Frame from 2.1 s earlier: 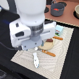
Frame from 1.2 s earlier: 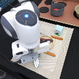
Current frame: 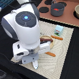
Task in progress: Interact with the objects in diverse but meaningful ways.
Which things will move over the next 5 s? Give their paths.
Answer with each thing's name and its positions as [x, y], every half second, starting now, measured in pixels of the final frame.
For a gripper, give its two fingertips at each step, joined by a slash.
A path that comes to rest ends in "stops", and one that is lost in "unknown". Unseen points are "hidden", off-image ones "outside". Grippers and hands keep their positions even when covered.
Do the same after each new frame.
white toy fish: [35, 62] [45, 56] [56, 40] [66, 17] hidden hidden hidden hidden hidden [66, 3] [67, 1]
gripper: [31, 57]/[35, 56] [40, 51]/[45, 50] [51, 35]/[56, 33] [62, 12]/[66, 9] outside outside outside outside outside [62, 3]/[63, 1] outside

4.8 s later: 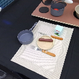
white toy fish: [67, 1] hidden hidden hidden [63, 0] [61, 2] [60, 6] [58, 9] [58, 10] stops
gripper: outside outside outside outside outside [58, 1]/outside [57, 4]/[58, 2] [56, 0]/outside outside outside outside

